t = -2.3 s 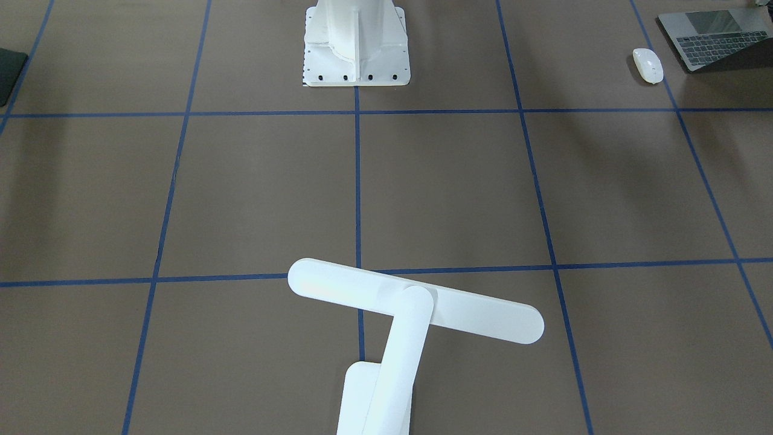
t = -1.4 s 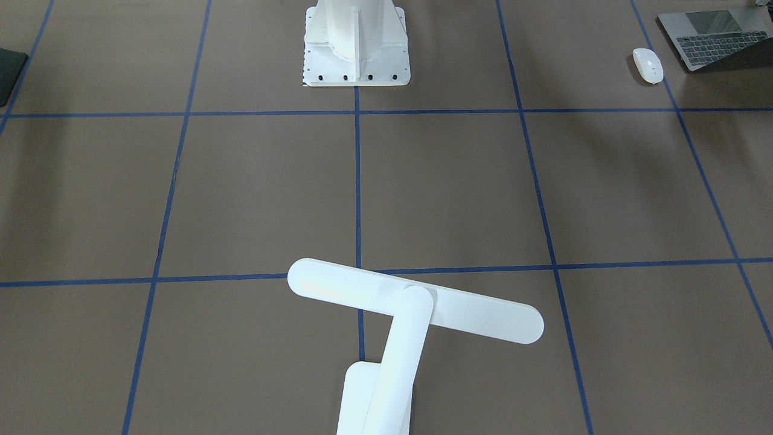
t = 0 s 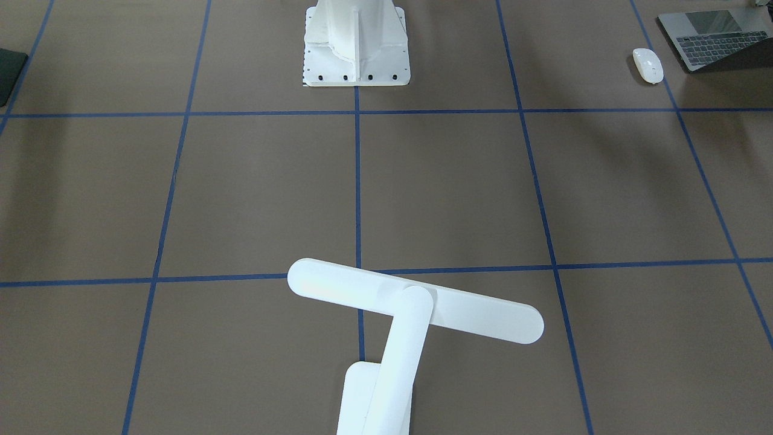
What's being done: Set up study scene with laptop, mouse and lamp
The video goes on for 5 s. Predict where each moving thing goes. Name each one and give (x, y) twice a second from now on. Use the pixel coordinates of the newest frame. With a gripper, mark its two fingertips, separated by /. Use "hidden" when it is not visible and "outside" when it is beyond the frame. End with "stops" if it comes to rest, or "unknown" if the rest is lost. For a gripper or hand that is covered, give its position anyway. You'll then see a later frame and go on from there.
grey laptop: (721, 40) (733, 49) (745, 58) (756, 75) (754, 98) (747, 124) (702, 131) (628, 130) (548, 127) (517, 141) (496, 159)
robot's left gripper: outside outside outside outside outside outside outside (708, 100)/(710, 103) (590, 99)/(591, 102) (534, 122)/(535, 125) (519, 136)/(519, 139)

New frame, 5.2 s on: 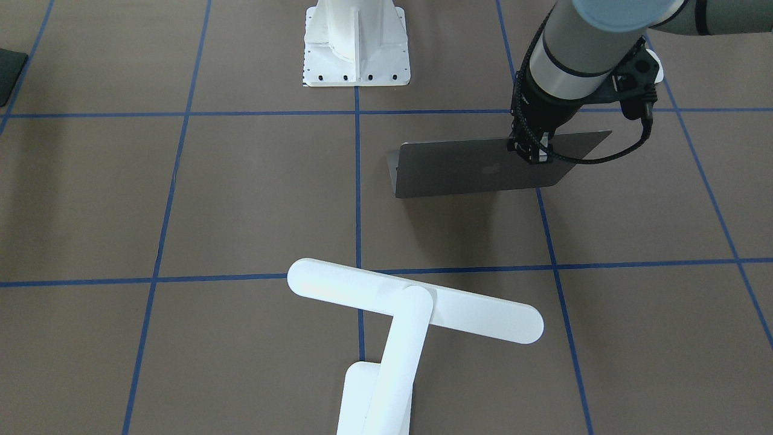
grey laptop: (489, 164) (480, 180) (471, 196) (463, 211) (461, 214) stops
robot's left gripper: (515, 144)/(515, 147) (503, 178)/(504, 181) (500, 217)/(500, 219) (499, 240)/(499, 243) (499, 246)/(499, 249) (504, 232)/(507, 269) (529, 199)/(534, 250) (567, 166)/(560, 208) (599, 146)/(574, 178) (620, 129)/(583, 150) (620, 129)/(582, 149)

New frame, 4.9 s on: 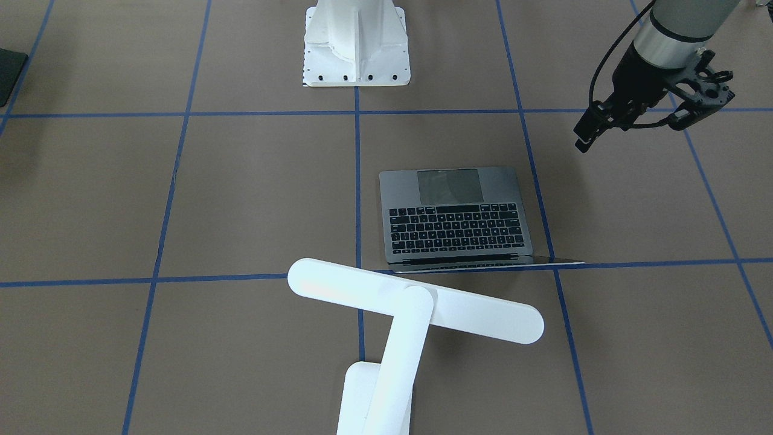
black mouse pad: (6, 74) (6, 74) (6, 74) (6, 74) (6, 74) (6, 74) (9, 77) (14, 84) (19, 90) (32, 96) (55, 102)
robot's left gripper: (620, 129)/(582, 148) (619, 130)/(581, 149) (615, 130)/(576, 148) (614, 130)/(575, 148) (612, 131)/(572, 149) (612, 132)/(573, 150) (613, 132)/(573, 151) (613, 135)/(574, 154) (611, 141)/(572, 160) (612, 143)/(572, 163) (617, 148)/(576, 166)
robot's right gripper: outside outside outside outside outside outside outside outside (7, 80)/(7, 80) (26, 68)/(26, 68) (55, 80)/(55, 81)

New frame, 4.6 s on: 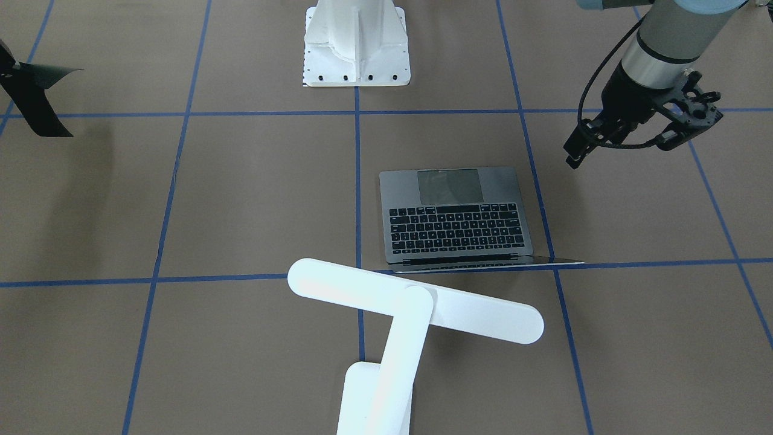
black mouse pad: (36, 97) (73, 103) (160, 106) (199, 137) (227, 173) (256, 186) (285, 185) (301, 187) stops
robot's left gripper: (612, 144)/(573, 164) (620, 151)/(577, 167) (641, 168)/(596, 181) (657, 185)/(613, 197) (662, 187)/(617, 199) (664, 189)/(620, 202) (665, 191)/(622, 204) (665, 192)/(622, 205) (665, 196)/(623, 209) stops
robot's right gripper: (32, 71)/(32, 71) (72, 82)/(72, 82) (161, 88)/(161, 88) (214, 128)/(214, 128) (236, 167)/(236, 167) (269, 193)/(268, 193) (306, 203)/(306, 203) (322, 211)/(322, 211) (324, 214)/(324, 214) (325, 216)/(325, 216) (339, 217)/(318, 223)

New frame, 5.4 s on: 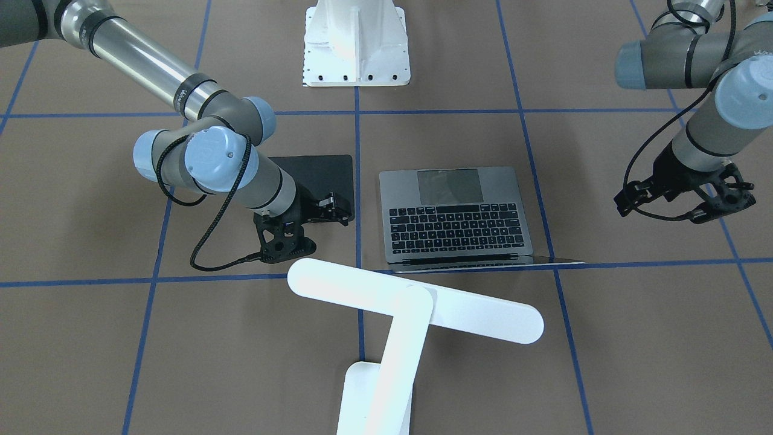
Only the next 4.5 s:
robot's left gripper: (665, 198)/(623, 211) (670, 195)/(628, 206) (701, 149)/(659, 156) (719, 107)/(685, 116) (718, 78)/(687, 87) (689, 66)/(658, 74) (677, 60)/(644, 66) (669, 56)/(635, 59) (681, 56)/(648, 56) (674, 61)/(642, 60)
robot's right gripper: (345, 222)/(305, 233) (290, 256)/(246, 262) (214, 261)/(167, 264) (179, 242)/(131, 245) (160, 226)/(113, 231) (155, 221)/(108, 226) stops

